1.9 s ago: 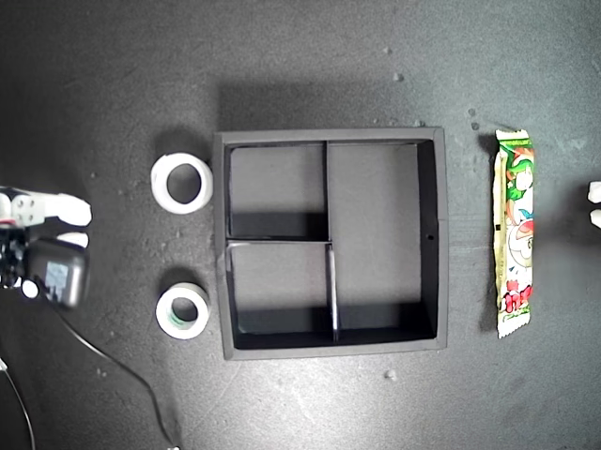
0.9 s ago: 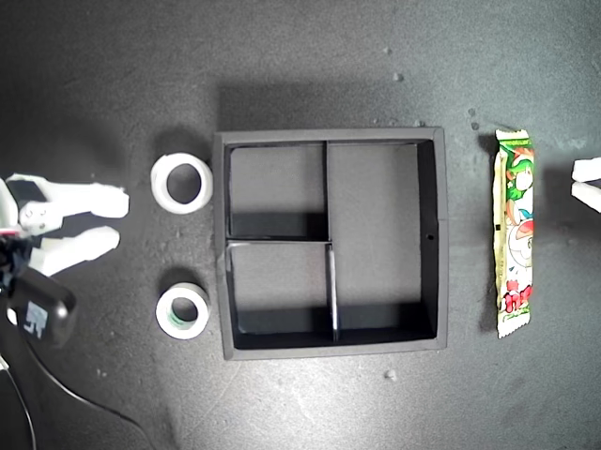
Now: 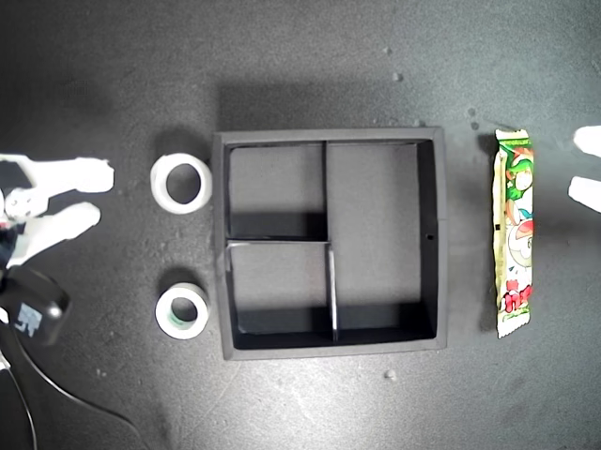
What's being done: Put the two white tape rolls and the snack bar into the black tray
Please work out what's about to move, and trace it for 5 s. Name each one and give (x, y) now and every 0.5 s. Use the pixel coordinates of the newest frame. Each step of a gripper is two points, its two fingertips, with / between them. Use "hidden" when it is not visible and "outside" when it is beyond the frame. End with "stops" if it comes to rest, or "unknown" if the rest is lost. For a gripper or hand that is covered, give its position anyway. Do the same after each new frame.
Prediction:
thin white tape roll: (182, 183) (182, 183) (182, 183) (188, 179) (190, 177) (190, 177) (189, 177) (187, 176) (160, 176) (183, 176) (234, 181)
colorful wrapped snack bar: (514, 233) (514, 233) (514, 233) (514, 233) (514, 233) (514, 233) (515, 234) (517, 234) (508, 233) (516, 215) (483, 231)
left gripper: (112, 176)/(99, 214) (153, 188)/(123, 224) (169, 191)/(140, 216) (183, 188)/(155, 206) (195, 184)/(164, 200) (203, 182)/(173, 197) (198, 181)/(175, 195) (189, 181)/(174, 193) (163, 182)/(146, 194) (189, 182)/(166, 198) (239, 185)/(218, 201)
right gripper: (575, 138)/(570, 188) (493, 176)/(539, 208) (497, 196)/(542, 224) (480, 208)/(533, 233) (480, 210)/(534, 234) (480, 219)/(535, 240) (482, 217)/(534, 238) (484, 212)/(531, 233) (482, 213)/(525, 232) (485, 196)/(530, 216) (446, 214)/(495, 233)

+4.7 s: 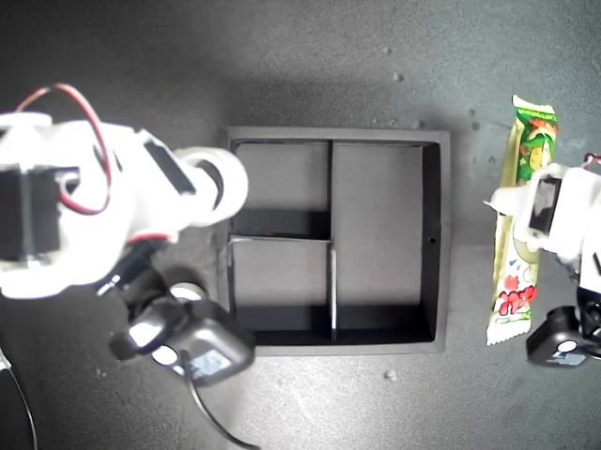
thin white tape roll: (208, 186) (252, 178) (296, 170) hidden (261, 178) stops
thick white tape roll: (182, 310) (182, 310) (182, 310) (182, 310) (182, 310) (182, 310) (182, 310) (182, 308) (179, 306) (167, 299) (180, 295)
colorful wrapped snack bar: (521, 220) (457, 238) (393, 255) (365, 250) (358, 247) stops
black divided tray: (334, 241) (334, 241) (334, 241) (328, 241) (319, 239) stops
left gripper: (214, 189)/(191, 206) (256, 183)/(236, 197) (299, 176)/(281, 188) (281, 175)/(254, 194) (229, 186)/(192, 213) (146, 288)/(111, 315) (173, 303)/(137, 326) (194, 307)/(159, 327) (187, 306)/(160, 324) (170, 299)/(153, 317) (183, 295)/(165, 313)
right gripper: (485, 202)/(533, 222) (420, 222)/(470, 240) (355, 242)/(406, 258) (362, 236)/(425, 257) (458, 193)/(511, 225) (584, 210)/(595, 237) (590, 217)/(596, 239) (580, 220)/(583, 237) (558, 214)/(559, 231) (551, 207)/(550, 223) (563, 203)/(562, 221)

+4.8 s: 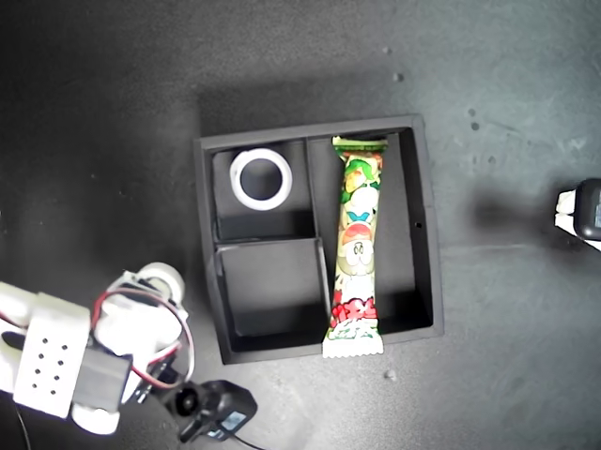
thick white tape roll: (158, 290) (213, 302) (255, 301) (272, 296) (272, 289) (269, 281) (267, 283) stops
left gripper: (161, 290)/(145, 307) (218, 303)/(196, 322) (257, 303)/(238, 320) (274, 297)/(256, 315) (276, 289)/(254, 312) (275, 279)/(248, 309) (211, 248)/(190, 284) (148, 217)/(132, 258) (99, 198)/(89, 239) (103, 221)/(101, 240) (89, 218)/(87, 236)
right gripper: (557, 205)/(556, 220) (573, 201)/(570, 223) (576, 200)/(572, 226) (576, 200)/(573, 221) (576, 204)/(573, 220) stops

